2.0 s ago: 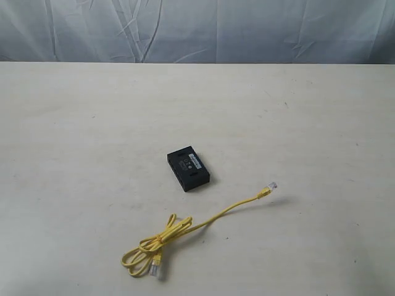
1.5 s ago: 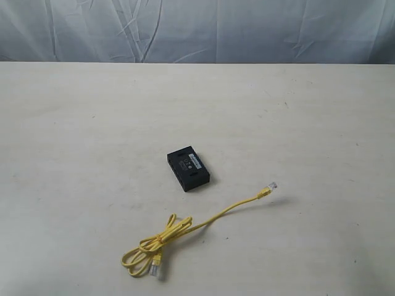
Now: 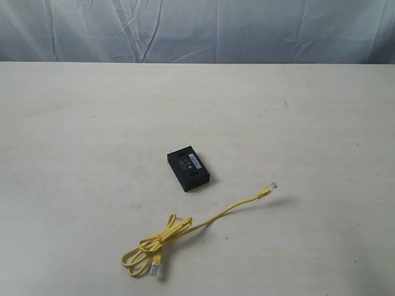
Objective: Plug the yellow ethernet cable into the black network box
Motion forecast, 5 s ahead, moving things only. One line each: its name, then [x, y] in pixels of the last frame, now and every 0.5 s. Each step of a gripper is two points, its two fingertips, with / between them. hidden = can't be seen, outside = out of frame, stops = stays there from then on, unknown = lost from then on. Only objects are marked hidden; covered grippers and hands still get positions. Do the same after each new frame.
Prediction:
robot's left gripper: outside outside outside [93, 120]/[93, 120] [196, 133]/[196, 133] [233, 158]/[233, 158] [255, 187]/[260, 199] [249, 202]/[257, 223] [250, 203]/[259, 223] [247, 200]/[255, 221] [250, 208]/[250, 211]

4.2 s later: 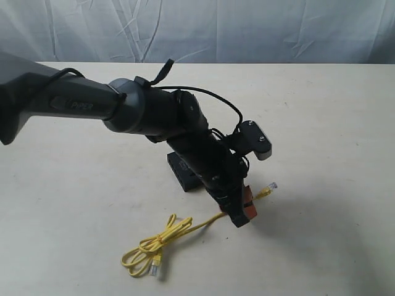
yellow ethernet cable: [173, 236] [172, 236] [170, 232] [152, 225] [104, 229] [69, 234] [56, 234] [55, 230] [56, 226] [59, 222] [62, 221]
robot's left gripper: [249, 203]/[258, 223] [248, 202]/[254, 217] [248, 208]/[249, 211] [226, 180]/[227, 183] [187, 186]/[188, 189] [129, 182]/[130, 185] [122, 174]/[122, 177] [122, 177]/[123, 180] [119, 176]/[120, 178] [127, 173]/[128, 176] [133, 181]/[134, 183]
robot's right gripper: outside outside outside outside outside outside outside outside outside outside [270, 128]/[270, 128]

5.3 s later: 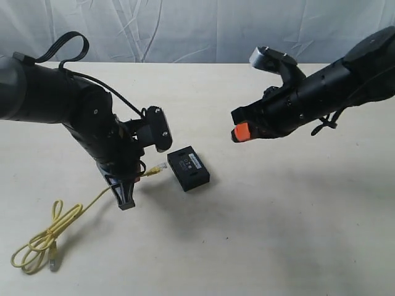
yellow ethernet cable: [65, 222] [68, 221] [73, 217] [74, 215] [74, 212] [72, 211] [72, 209] [74, 203] [76, 201] [77, 198] [76, 196]
robot's left gripper: [137, 181]/[137, 183] [141, 182]/[141, 185] [145, 182]/[145, 185] [144, 178]/[145, 181] [144, 177]/[144, 179] [143, 179]/[143, 181] [142, 178]/[142, 181] [145, 172]/[145, 175] [146, 173]/[146, 175] [147, 171]/[147, 173] [147, 167]/[147, 170]
robot's right gripper: [231, 138]/[231, 138] [210, 150]/[210, 150] [207, 151]/[207, 151] [206, 145]/[206, 145] [210, 141]/[210, 141] [200, 151]/[200, 151] [202, 161]/[202, 161] [199, 159]/[199, 159] stops

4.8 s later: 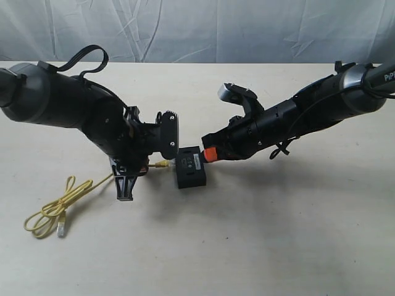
yellow ethernet cable: [76, 197] [77, 195] [76, 196] [77, 194] [78, 192] [78, 192] [81, 190] [81, 189] [77, 189] [74, 189] [72, 188]

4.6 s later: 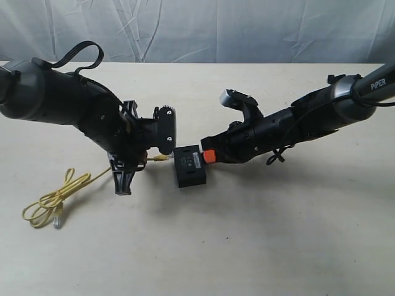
robot's left gripper: [146, 163]/[146, 166] [138, 168]/[138, 170] [143, 163]/[143, 166] [147, 168]/[147, 171] [149, 170]/[149, 172] [150, 175]/[149, 177] [147, 176]/[147, 178] [147, 175]/[147, 178] [146, 176]/[146, 178] [146, 175]/[146, 178] [149, 173]/[149, 175]
robot's right gripper: [200, 159]/[200, 159] [199, 159]/[199, 159] [199, 159]/[199, 159] [199, 159]/[199, 159] [200, 159]/[200, 159] [198, 159]/[198, 159] [197, 156]/[197, 156] [202, 158]/[202, 158] [192, 166]/[192, 166] [194, 162]/[194, 162] [195, 161]/[195, 161]

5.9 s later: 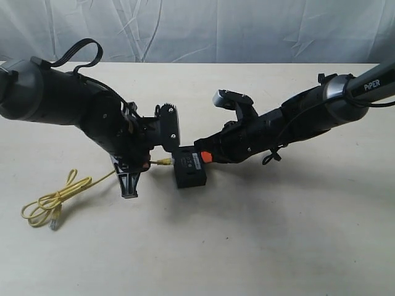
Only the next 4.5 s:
yellow ethernet cable: [74, 189] [74, 191] [74, 192] [72, 193] [74, 192] [79, 188] [82, 187] [81, 188] [80, 189] [84, 187]

